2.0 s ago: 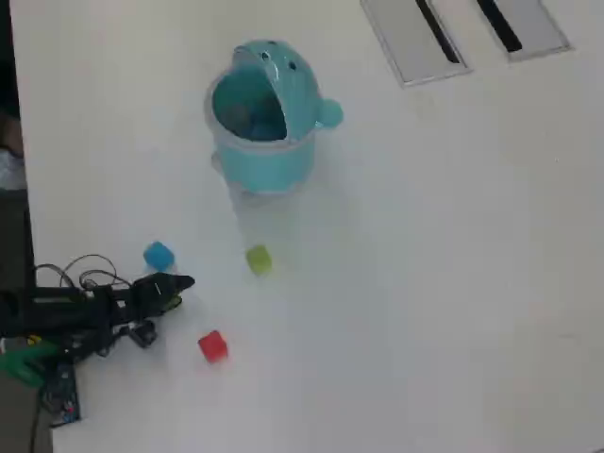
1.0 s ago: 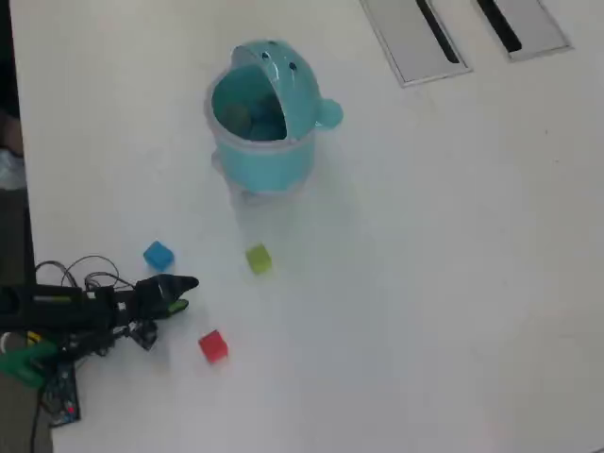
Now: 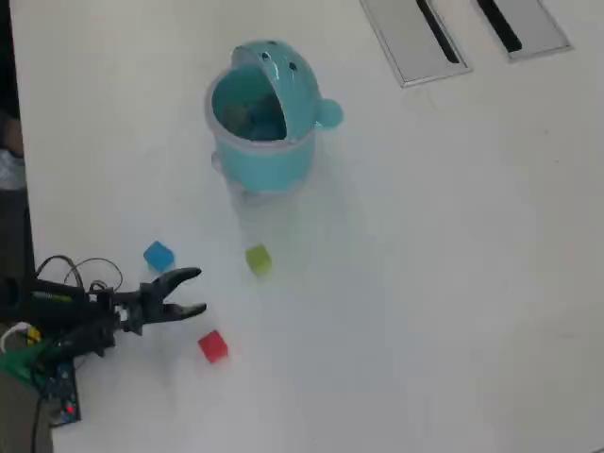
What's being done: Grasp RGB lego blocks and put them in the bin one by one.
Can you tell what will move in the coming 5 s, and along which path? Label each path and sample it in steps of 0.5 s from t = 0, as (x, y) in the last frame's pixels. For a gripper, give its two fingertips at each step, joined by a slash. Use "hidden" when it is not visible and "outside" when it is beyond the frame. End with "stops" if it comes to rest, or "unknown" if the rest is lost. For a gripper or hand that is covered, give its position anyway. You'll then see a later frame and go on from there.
gripper: (203, 273)/(205, 297) (204, 280)/(204, 306) (206, 287)/(203, 311) (206, 289)/(203, 313) (208, 301)/(202, 323) (208, 306)/(202, 328) (211, 312)/(208, 333) (207, 319)/(206, 341) (195, 318)/(200, 337) (198, 329)/(207, 346) (213, 334)/(222, 350)

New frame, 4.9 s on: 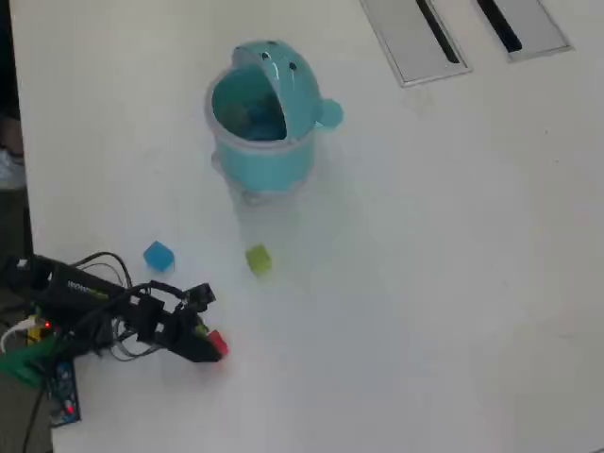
red block: (213, 346) (215, 347) (216, 347) (218, 331) (219, 314) (220, 269) (217, 219) (217, 169) (225, 117) (230, 93) (240, 130)
gripper: (213, 333)/(222, 350) (211, 336)/(222, 351) (215, 339)/(223, 350) (210, 337)/(218, 347) (218, 307)/(225, 315) (220, 271)/(226, 281) (219, 213)/(227, 224) (206, 167)/(216, 176) (219, 111)/(231, 118) (224, 86)/(236, 90) (221, 73)/(241, 80)

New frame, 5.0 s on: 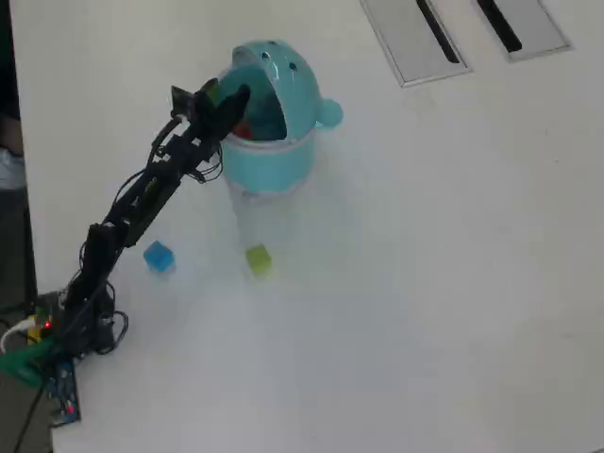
red block: (240, 130) (247, 139) stops
gripper: (221, 73)/(241, 80) (222, 86)/(242, 92) (211, 126)/(230, 134) (215, 156)/(233, 166) (223, 190)/(239, 204) (218, 200)/(233, 213) (211, 213)/(227, 223) (214, 219)/(230, 228) (228, 227)/(243, 238) (251, 230)/(263, 245) (253, 245)/(264, 260)

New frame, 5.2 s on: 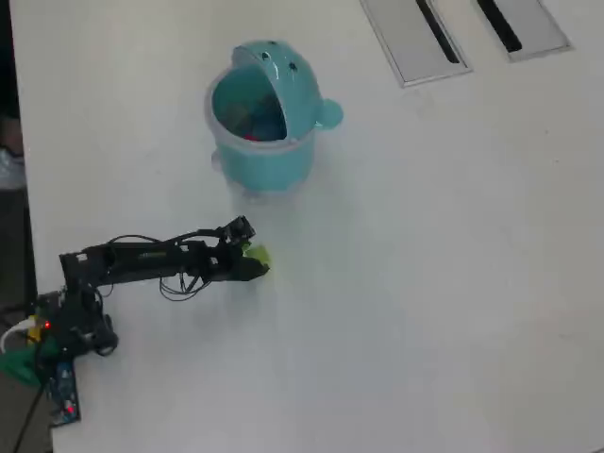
green block: (259, 260) (259, 260) (259, 256) (253, 237) (237, 187) (222, 137) (215, 110) (216, 93) (231, 104) (246, 130) hidden
gripper: (253, 246)/(264, 261) (254, 252)/(265, 267) (257, 250)/(264, 261) (254, 227)/(261, 238) (241, 190)/(249, 202) (221, 122)/(233, 134) (211, 92)/(225, 103) (214, 80)/(228, 89) (230, 81)/(243, 90) (235, 82)/(251, 91) (226, 74)/(244, 85)

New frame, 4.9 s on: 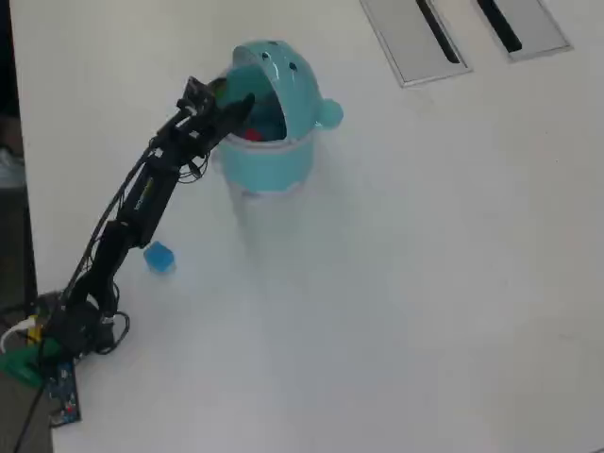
gripper: (230, 75)/(247, 86) (219, 91)/(236, 103) (189, 88)/(209, 100) (175, 99)/(194, 112) (159, 141)/(178, 154) (146, 175)/(166, 188) (149, 199)/(167, 212) (146, 221)/(164, 234) (146, 237)/(164, 250) stops

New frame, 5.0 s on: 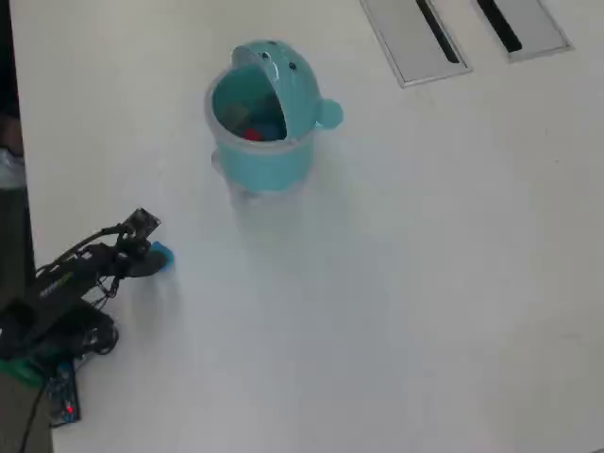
blue block: (159, 257) (159, 257) (160, 257) (167, 240) (176, 202) (180, 167) (186, 132) (201, 106) (229, 97) hidden hidden
gripper: (143, 239)/(161, 251) (147, 241)/(165, 252) (153, 248)/(166, 258) (163, 229)/(174, 239) (168, 193)/(179, 203) (173, 157)/(186, 168) (180, 116)/(194, 127) (193, 93)/(208, 104) (228, 88)/(241, 99) (239, 81)/(254, 93) (237, 78)/(254, 91)

